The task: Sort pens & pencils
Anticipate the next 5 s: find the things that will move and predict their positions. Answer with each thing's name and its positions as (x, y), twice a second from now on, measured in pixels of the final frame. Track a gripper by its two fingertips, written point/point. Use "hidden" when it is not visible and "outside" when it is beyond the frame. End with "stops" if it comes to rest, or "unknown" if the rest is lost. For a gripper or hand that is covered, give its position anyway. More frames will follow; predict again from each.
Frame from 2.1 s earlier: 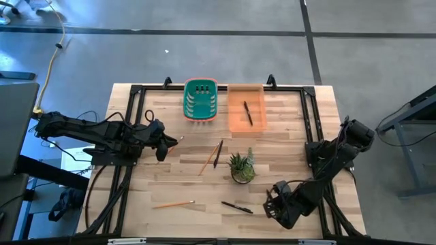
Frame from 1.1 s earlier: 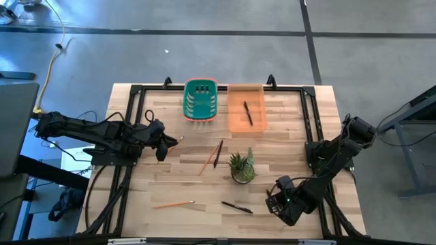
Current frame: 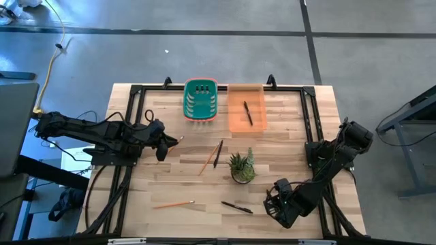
black pen: (272, 206) (272, 206) (272, 206) (272, 206) (272, 206) (273, 206) (274, 205) (273, 203) (270, 196) (263, 183) (260, 168)
robot's right gripper: (274, 204)/(280, 202) (274, 206)/(280, 204) (273, 206)/(279, 204) (274, 206)/(278, 204) (273, 207)/(278, 205) (277, 207)/(277, 207) (274, 206)/(275, 206) (273, 205)/(273, 205) (269, 197)/(269, 197) (262, 184)/(262, 184) (260, 170)/(260, 170)

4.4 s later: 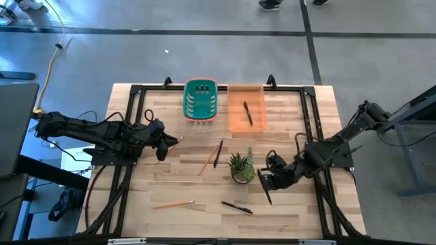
black pen: (264, 186) (260, 171) (257, 153) (257, 134) (257, 117) (253, 107) (250, 102) (247, 106) (245, 110) stops
robot's right gripper: (264, 187)/(264, 187) (260, 172)/(260, 172) (257, 156)/(257, 156) (256, 135)/(256, 135) (260, 117)/(260, 117) (254, 108)/(254, 108) (250, 101)/(250, 101) (247, 104)/(247, 104) (246, 103)/(248, 104) (243, 106)/(245, 107) (240, 100)/(242, 100)

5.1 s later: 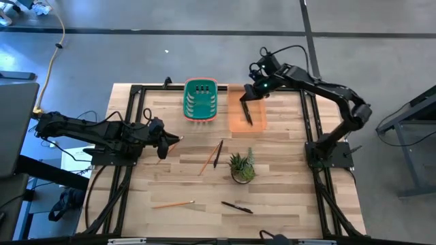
robot's right gripper: (240, 100)/(242, 100) (241, 109)/(242, 108) (228, 123)/(229, 122) (234, 152)/(234, 150) (248, 178)/(248, 175) (253, 191)/(254, 189) (255, 196)/(256, 193) (243, 207)/(245, 204) (238, 216)/(239, 213) (240, 204)/(242, 201) (239, 206)/(240, 202)

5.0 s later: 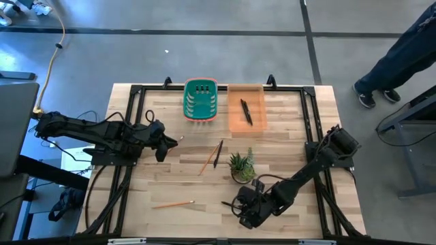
robot's right gripper: (239, 206)/(240, 202) (237, 209)/(238, 205) (238, 207)/(240, 202) (238, 209)/(240, 204) (238, 211)/(240, 206) (241, 211)/(243, 207) (241, 209)/(243, 206) (244, 208)/(244, 206) (245, 207)/(245, 207) (246, 213)/(246, 213) (242, 211)/(242, 211)

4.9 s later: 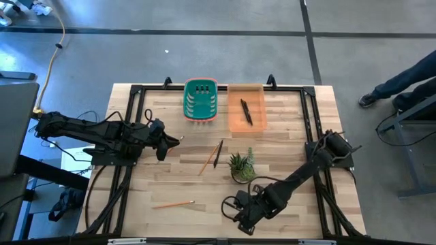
black pen: hidden (228, 203) (224, 194) (219, 181) (216, 167) (218, 148) (223, 137) (231, 125) (240, 112) (242, 106) (244, 103)
robot's right gripper: (244, 212)/(244, 212) (234, 208)/(234, 208) (224, 202)/(224, 202) (213, 186)/(213, 186) (215, 166)/(215, 166) (218, 147)/(218, 147) (223, 140)/(223, 140) (232, 127)/(232, 127) (241, 113)/(241, 113) (247, 103)/(247, 103) (245, 104)/(245, 104)

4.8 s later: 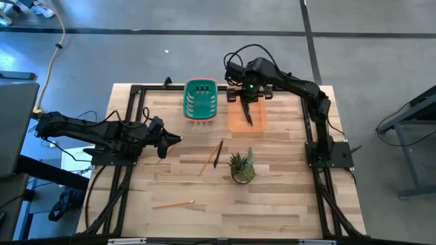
black pen: (244, 102) (244, 104) (244, 106) (243, 109) (242, 111) (242, 112) (242, 112) hidden hidden (242, 112) (242, 112)
robot's left gripper: (181, 138)/(181, 139) (181, 138)/(181, 140) (180, 137)/(181, 139) (180, 137)/(181, 139) (180, 137)/(181, 139) (181, 138)/(181, 140) (180, 144)/(181, 146) (180, 144)/(181, 146) (181, 143)/(181, 144) (181, 143)/(181, 145) (180, 152)/(180, 154)
robot's right gripper: (246, 103)/(246, 103) (243, 108)/(243, 108) (243, 107)/(244, 107) (242, 106)/(245, 105) (239, 109)/(242, 108) (239, 107)/(242, 106) (234, 114)/(237, 113) (235, 118)/(238, 117) (238, 132)/(240, 130) (237, 157)/(239, 153) (236, 178)/(237, 173)

